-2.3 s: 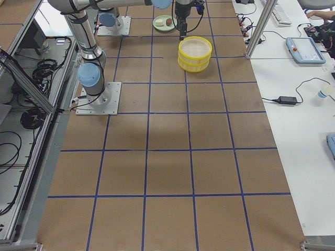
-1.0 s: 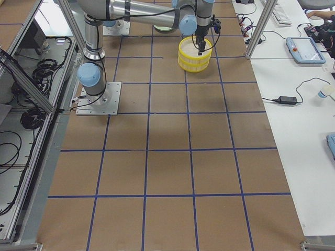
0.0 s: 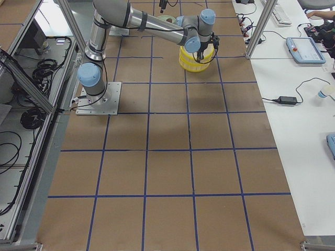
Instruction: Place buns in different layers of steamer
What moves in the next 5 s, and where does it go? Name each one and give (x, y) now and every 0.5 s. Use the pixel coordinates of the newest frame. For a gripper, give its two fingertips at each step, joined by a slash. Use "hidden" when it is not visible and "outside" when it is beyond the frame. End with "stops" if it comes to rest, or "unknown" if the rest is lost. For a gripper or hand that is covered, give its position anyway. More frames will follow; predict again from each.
yellow steamer layer: (196, 50) (198, 48) (202, 61) (204, 73) (202, 79) (201, 83) stops
white bun: hidden hidden (159, 22) (159, 22) (159, 22) (160, 21) (163, 19) (166, 16) (174, 10) (181, 11) (187, 25)
left gripper: (161, 13)/(162, 10) (163, 16)/(163, 14) (162, 20)/(162, 17) (160, 22)/(161, 19) (160, 23)/(160, 20) (160, 23)/(161, 20) (163, 19)/(163, 17) (166, 16)/(166, 13) (174, 10)/(174, 8) (181, 10)/(181, 8) (187, 25)/(187, 22)
right gripper: (199, 61)/(199, 58) (200, 59)/(200, 57) (205, 74)/(205, 71) (208, 88)/(208, 86) (207, 94)/(207, 92) (206, 98)/(206, 96) stops

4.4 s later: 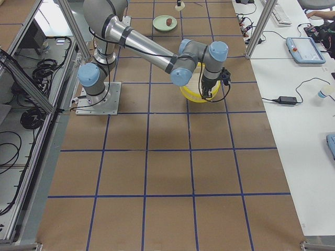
yellow steamer layer: (200, 84) (200, 84) (200, 84) (200, 83) (200, 82) (198, 72) (196, 56) (195, 48) stops
white bun: (180, 6) (186, 21) (192, 35) hidden hidden hidden hidden hidden hidden hidden hidden
left gripper: (179, 6)/(180, 4) (185, 20)/(185, 18) (191, 34)/(191, 32) (194, 41)/(194, 38) (195, 42)/(195, 39) (188, 34)/(188, 31) (177, 22)/(178, 18) (171, 16)/(171, 13) (168, 17)/(169, 14) (167, 19)/(168, 16) (168, 21)/(169, 18)
right gripper: (205, 99)/(205, 96) (204, 99)/(204, 96) (204, 99)/(204, 96) (204, 98)/(204, 96) (204, 98)/(204, 95) (201, 85)/(201, 83) (195, 67)/(195, 64) (193, 57)/(193, 55) stops

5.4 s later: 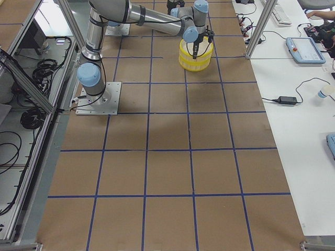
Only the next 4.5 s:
left gripper: (169, 22)/(170, 20) (174, 19)/(175, 16) (179, 15)/(180, 12) (187, 14)/(188, 11) (201, 20)/(201, 18) (202, 26)/(202, 23) (202, 24)/(202, 21) (202, 22)/(202, 19) (202, 20)/(202, 17) (202, 19)/(202, 16)
right gripper: (194, 60)/(195, 56) (193, 59)/(193, 55) (191, 58)/(192, 54) (189, 55)/(189, 51) (185, 47)/(185, 44) (183, 45)/(183, 42) stops

